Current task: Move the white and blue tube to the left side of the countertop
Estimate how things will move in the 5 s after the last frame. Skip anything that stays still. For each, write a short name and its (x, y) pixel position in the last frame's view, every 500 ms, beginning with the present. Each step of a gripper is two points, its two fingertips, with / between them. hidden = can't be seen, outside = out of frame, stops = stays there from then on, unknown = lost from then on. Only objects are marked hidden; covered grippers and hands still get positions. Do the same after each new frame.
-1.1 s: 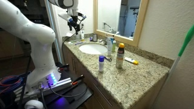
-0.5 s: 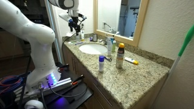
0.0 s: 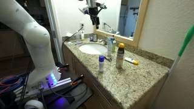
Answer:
white and blue tube: (110, 46) (110, 46) (110, 46) (110, 46) (110, 46) (110, 46) (111, 40) (107, 33) (103, 26) (98, 19) (97, 23)
gripper: (97, 29)/(94, 25) (100, 29)/(97, 26) (107, 35)/(107, 31) (109, 40)/(109, 36) (109, 41)/(109, 38) (110, 41)/(110, 40) (112, 37)/(112, 37) (104, 14)/(104, 14) (99, 13)/(99, 12) (98, 13)/(97, 13) (96, 18)/(96, 18)

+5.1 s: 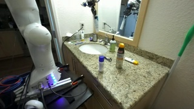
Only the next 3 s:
white and blue tube: (96, 24) (97, 23) (99, 29) (99, 33) (100, 35) stops
gripper: (96, 18)/(96, 18) (96, 17)/(96, 17) (98, 26)/(98, 25) (99, 27)/(99, 27) (100, 32)/(100, 31) (100, 32)/(100, 31) (100, 29)/(100, 28)

